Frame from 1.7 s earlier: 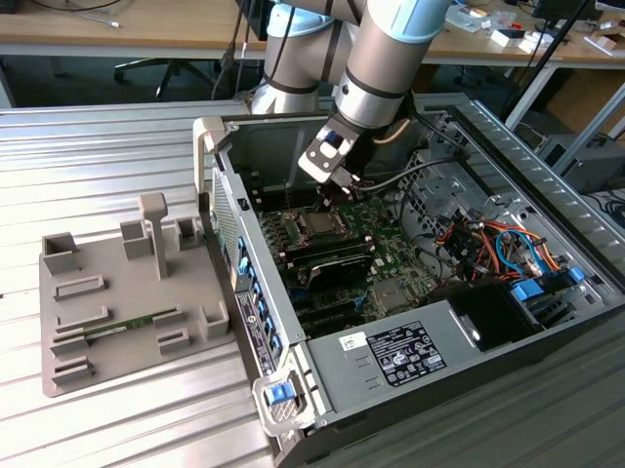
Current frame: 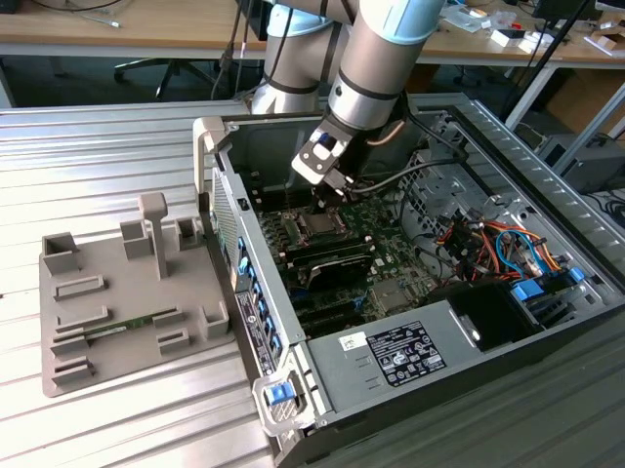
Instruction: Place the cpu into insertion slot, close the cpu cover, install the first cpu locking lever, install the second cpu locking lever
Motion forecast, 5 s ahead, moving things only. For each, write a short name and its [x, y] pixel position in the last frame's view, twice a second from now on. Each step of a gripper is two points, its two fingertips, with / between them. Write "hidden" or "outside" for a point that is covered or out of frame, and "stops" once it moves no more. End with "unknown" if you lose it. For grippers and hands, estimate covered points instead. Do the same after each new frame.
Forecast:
gripper: [317, 211]/[317, 211] [316, 211]/[316, 211] [315, 212]/[315, 211] [314, 212]/[314, 212] [306, 218]/[306, 218] [305, 220]/[305, 220] [306, 218]/[306, 218] [306, 219]/[306, 219] [305, 222]/[305, 222] [307, 216]/[307, 216] [318, 214]/[318, 214]

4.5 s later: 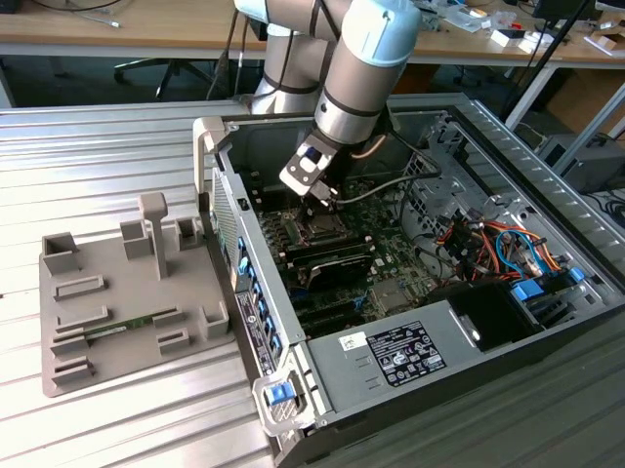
gripper: [307, 216]/[307, 216] [318, 214]/[318, 214] stops

